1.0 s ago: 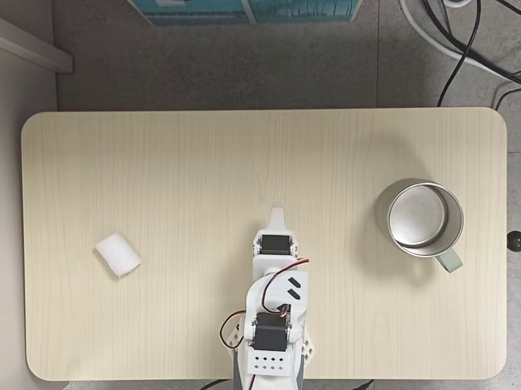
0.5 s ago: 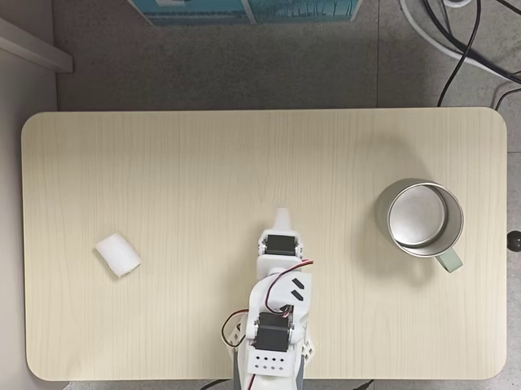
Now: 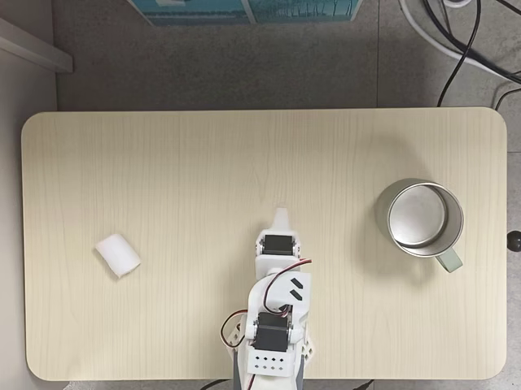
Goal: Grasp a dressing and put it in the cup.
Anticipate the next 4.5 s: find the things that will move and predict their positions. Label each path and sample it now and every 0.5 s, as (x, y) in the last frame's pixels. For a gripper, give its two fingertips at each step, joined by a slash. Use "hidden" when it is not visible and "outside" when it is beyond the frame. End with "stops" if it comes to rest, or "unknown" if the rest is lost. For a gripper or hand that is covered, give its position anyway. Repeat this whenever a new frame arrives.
white gauze dressing: (118, 255) (118, 255) (118, 255) (118, 255) (118, 255) (118, 255) (118, 255) hidden hidden (431, 213)
white robot gripper: (281, 208)/(281, 203) (256, 217)/(251, 215) (201, 235)/(169, 237) (173, 239)/(139, 251) (151, 239)/(124, 263) (135, 241)/(114, 270) (121, 240)/(105, 263) (152, 230)/(141, 251) (266, 221)/(268, 240) (381, 213)/(395, 229)

